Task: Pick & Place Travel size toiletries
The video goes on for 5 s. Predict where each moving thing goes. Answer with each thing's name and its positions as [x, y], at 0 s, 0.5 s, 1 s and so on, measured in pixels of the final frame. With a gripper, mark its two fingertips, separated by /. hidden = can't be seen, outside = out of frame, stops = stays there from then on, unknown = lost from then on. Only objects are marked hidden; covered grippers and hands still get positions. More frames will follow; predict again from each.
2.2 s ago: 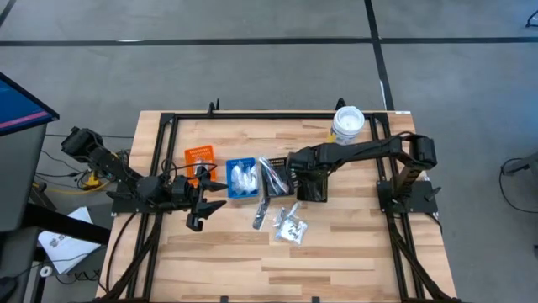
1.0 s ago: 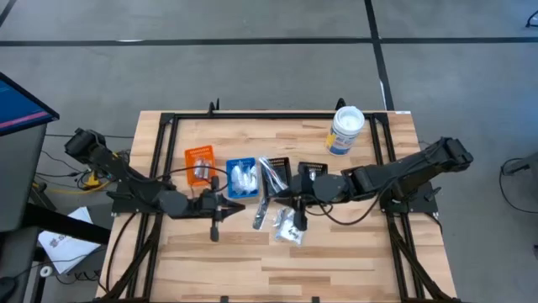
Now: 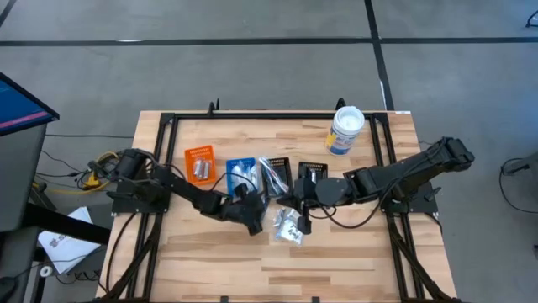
black comb in clear wrapper: [261, 213] [260, 215] [256, 224] [252, 222] [250, 219] [250, 219] [250, 219] hidden hidden hidden hidden
white sachet: [292, 231] [292, 231] [292, 231] [292, 231] [292, 231] [292, 231] [297, 233] [308, 238] [319, 243] [324, 246] [324, 246]
small silver item in clear wrapper: [280, 217] [280, 217] [280, 217] [280, 217] [280, 217] [280, 217] [280, 217] [280, 217] [279, 217] [273, 219] [256, 222]
blue basket with white packets: [242, 178] [239, 180] [237, 189] [236, 189] [235, 180] [234, 175] stops
robot's left gripper: [264, 207]/[264, 207] [261, 215]/[261, 215] [252, 228]/[252, 228] [248, 217]/[248, 217] [236, 198]/[236, 198] [250, 216]/[250, 216] [262, 223]/[262, 223] [273, 226]/[273, 226] [279, 220]/[279, 220] [270, 228]/[270, 228] [249, 230]/[249, 230]
robot's right gripper: [277, 202]/[277, 202] [278, 203]/[278, 203] [279, 203]/[279, 203] [279, 203]/[280, 203] [280, 203]/[280, 203] [291, 224]/[291, 224] [299, 240]/[299, 240] [325, 244]/[325, 244] [314, 229]/[314, 229] stops

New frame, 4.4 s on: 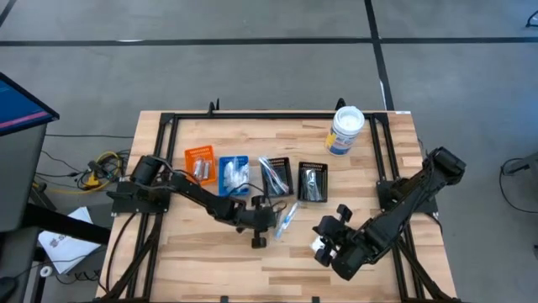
small silver item in clear wrapper: [277, 219] [260, 221] [250, 223] [250, 222] [250, 221] [250, 220] [249, 218] [238, 210] hidden hidden hidden
robot's left gripper: [272, 226]/[272, 226] [256, 232]/[256, 232] [242, 223]/[243, 223] [249, 215]/[255, 225] [249, 217]/[256, 229] [246, 217]/[252, 225] [247, 220]/[248, 221] [249, 211]/[249, 211] [214, 167]/[214, 167] [200, 164]/[200, 164] [197, 163]/[204, 165]

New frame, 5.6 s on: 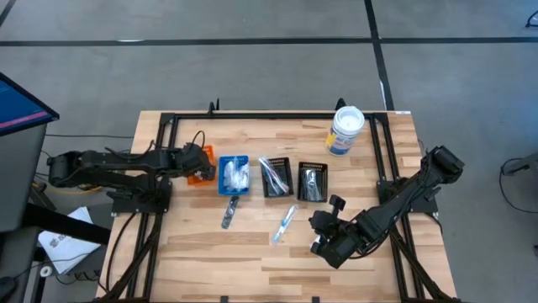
robot's left gripper: [196, 162]/[208, 166] [208, 158]/[217, 163] [227, 170]/[230, 179] [234, 191]/[236, 201] [247, 213]/[246, 225] [243, 218]/[242, 231] [237, 210]/[238, 219] [236, 210]/[236, 210] [233, 206]/[233, 206] [231, 208]/[231, 208] [230, 221]/[230, 221]

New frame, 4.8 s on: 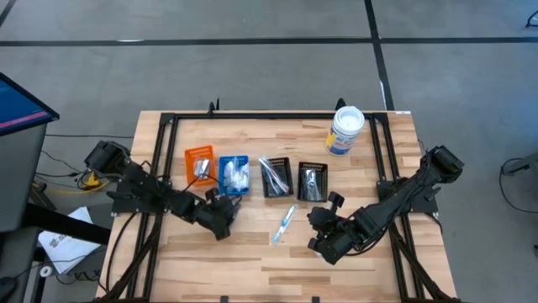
black comb in clear wrapper: [230, 216] [230, 232] [230, 241] [230, 241] [230, 242] [230, 241] [233, 238] [239, 231] [244, 227] stops
robot's left gripper: [230, 215]/[230, 215] [233, 232]/[233, 232] [236, 241]/[236, 241] [235, 247]/[235, 247] [215, 262]/[215, 262] [214, 254]/[214, 254] [216, 247]/[216, 247] [220, 231]/[220, 231] [220, 217]/[220, 217] [221, 211]/[221, 211] [225, 214]/[225, 214]
robot's right gripper: [308, 215]/[308, 215] [295, 218]/[295, 218] [273, 227]/[273, 227] [256, 232]/[256, 232] [250, 228]/[250, 228] [251, 233]/[251, 233] [252, 233]/[252, 233] [252, 234]/[252, 234] [257, 233]/[257, 233] [255, 221]/[255, 221] [255, 228]/[255, 227]

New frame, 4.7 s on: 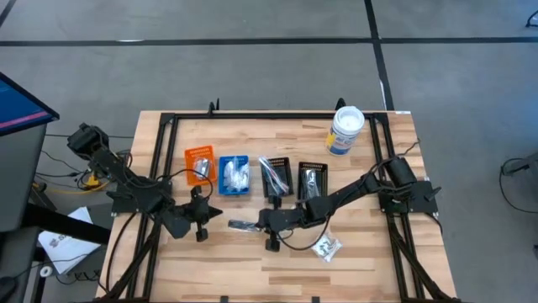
black comb in clear wrapper: [245, 226] [245, 226] [245, 226] [245, 226] [245, 226] [245, 226] [245, 226] [246, 225] [248, 225] [255, 224] [261, 223]
robot's left gripper: [222, 211]/[222, 212] [225, 214]/[225, 214] [225, 214]/[225, 214] [225, 214]/[225, 214] [225, 214]/[225, 214] [230, 224]/[230, 224] [234, 224]/[234, 224] stops
robot's right gripper: [255, 224]/[255, 224] [257, 225]/[257, 224] [261, 225]/[261, 225] [261, 225]/[261, 225] [259, 226]/[259, 226] [255, 224]/[255, 224] [254, 223]/[254, 223] [245, 232]/[245, 232] [252, 226]/[252, 226] [264, 224]/[264, 224] [274, 220]/[274, 220]

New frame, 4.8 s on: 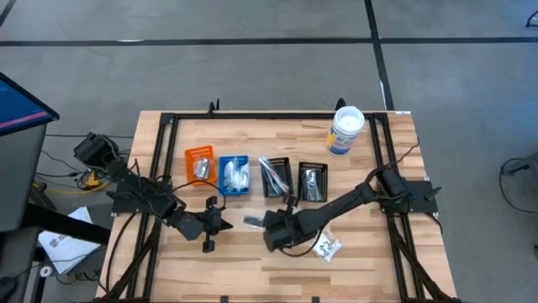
robot's left gripper: [232, 227]/[232, 227] [233, 227]/[233, 227] [233, 228]/[233, 228] [233, 228]/[233, 228] [233, 228]/[233, 228] [233, 228]/[233, 228] [238, 233]/[238, 234] [260, 228]/[259, 237] stops
robot's right gripper: [273, 217]/[273, 217] [277, 224]/[277, 224] [292, 226]/[292, 226] [284, 225]/[284, 225] [275, 227]/[275, 227] [276, 228]/[276, 228] [280, 226]/[280, 226] [278, 231]/[278, 231] [276, 229]/[276, 229] [281, 229]/[281, 229] [279, 233]/[279, 233]

